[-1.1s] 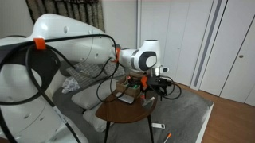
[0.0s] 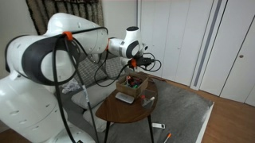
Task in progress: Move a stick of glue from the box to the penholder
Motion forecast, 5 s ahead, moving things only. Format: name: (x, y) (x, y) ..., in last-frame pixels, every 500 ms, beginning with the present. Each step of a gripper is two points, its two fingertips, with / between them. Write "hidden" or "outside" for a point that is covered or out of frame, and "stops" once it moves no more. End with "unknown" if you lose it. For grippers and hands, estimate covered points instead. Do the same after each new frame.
white glue stick with orange cap: (127, 80) (127, 80) (127, 80) (127, 80) (127, 80) (128, 80) (128, 81) (127, 76) (126, 70) (136, 75) (147, 84)
gripper: (146, 69)/(135, 71) (141, 75)/(131, 76) (139, 77)/(129, 76) (136, 79)/(127, 78) (135, 78)/(128, 77) (132, 78)/(125, 77) (132, 80)/(127, 79) (130, 78)/(128, 77) (129, 71)/(126, 70) (136, 74)/(133, 74) (149, 84)/(145, 84)

